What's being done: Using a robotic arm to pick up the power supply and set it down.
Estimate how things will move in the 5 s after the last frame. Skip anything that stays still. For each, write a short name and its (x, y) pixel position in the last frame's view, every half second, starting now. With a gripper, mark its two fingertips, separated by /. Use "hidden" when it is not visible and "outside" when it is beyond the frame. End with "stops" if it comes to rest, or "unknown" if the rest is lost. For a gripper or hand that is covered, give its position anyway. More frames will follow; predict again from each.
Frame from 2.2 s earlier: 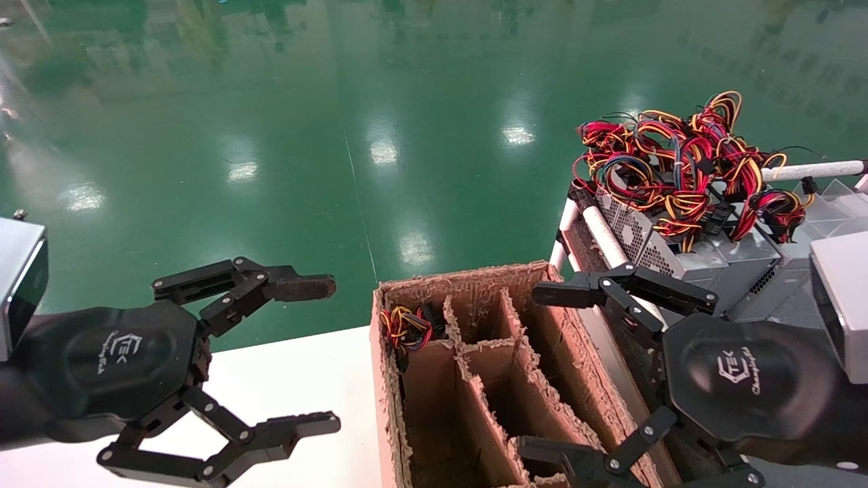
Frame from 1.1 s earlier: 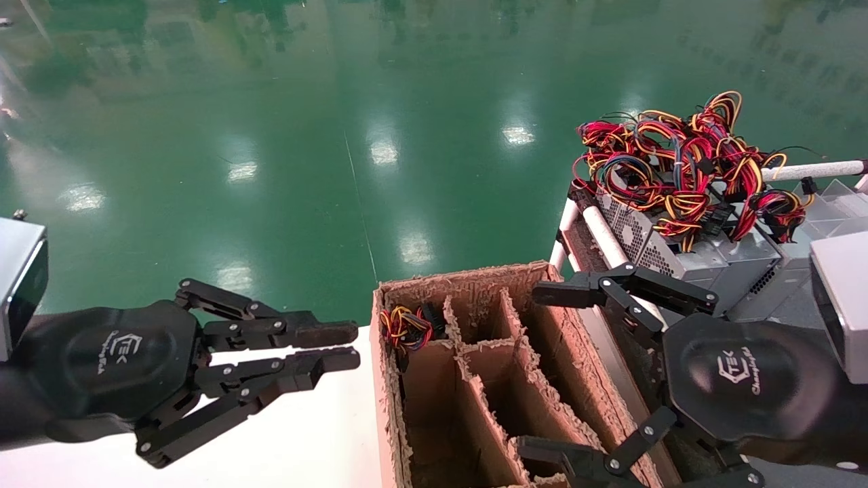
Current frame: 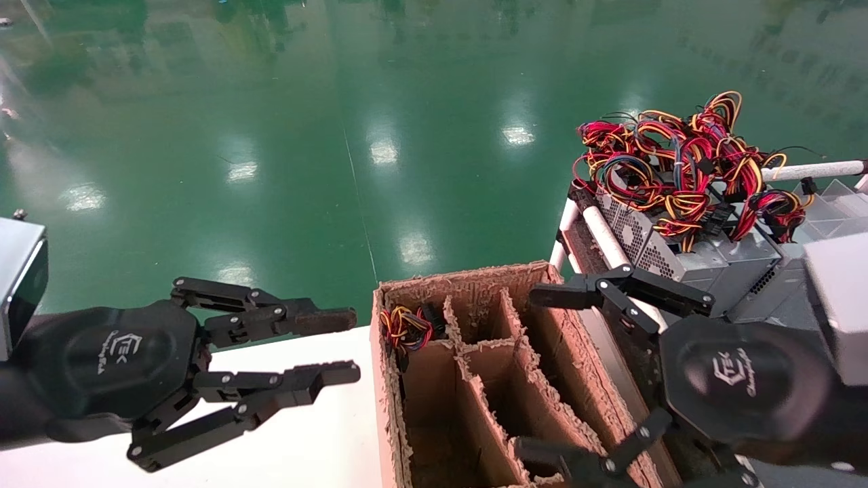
gray power supply with colored cables: (418, 361) (418, 361) (418, 361) (418, 361) (413, 362) (411, 362) (413, 357) (421, 329) (439, 274) (584, 245) (693, 236)
robot's left gripper: (358, 362)/(358, 332) (349, 394)/(349, 306) (334, 422)/(336, 288) (328, 431)/(332, 283) stops
robot's right gripper: (523, 431)/(533, 316) (495, 373)/(516, 299) (423, 350)/(449, 299) (385, 352)/(410, 306) (385, 347)/(403, 315) (391, 336)/(399, 323) (395, 326)/(398, 322) (409, 283)/(411, 280) (456, 193)/(458, 189) (603, 104)/(605, 100) (781, 113)/(785, 110)

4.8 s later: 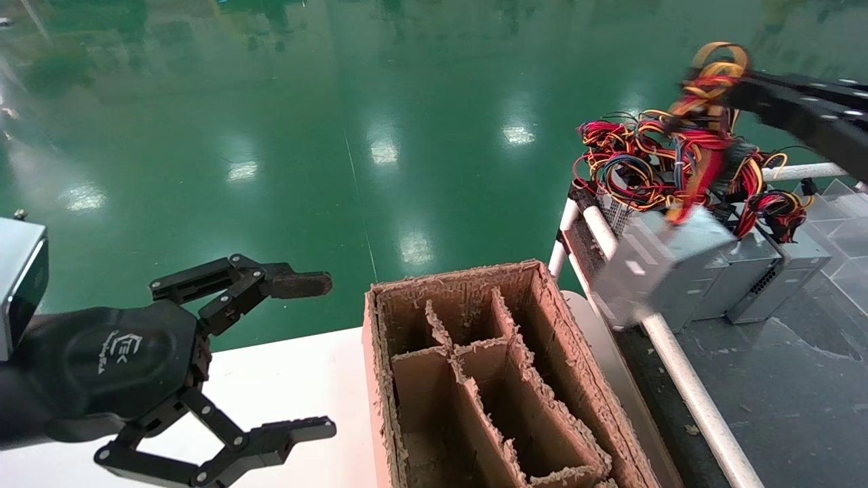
gray power supply with colored cables: (671, 228) (725, 249) (779, 270) (752, 272) (730, 293) stops
robot's right gripper: (717, 104)/(720, 100) (849, 123)/(853, 120) outside (831, 171)/(835, 168) (785, 179)/(789, 176) (773, 176)/(787, 167) (717, 195)/(742, 168) (654, 239)/(679, 189) (591, 309)/(609, 234) (532, 422)/(541, 307) (519, 459)/(525, 330)

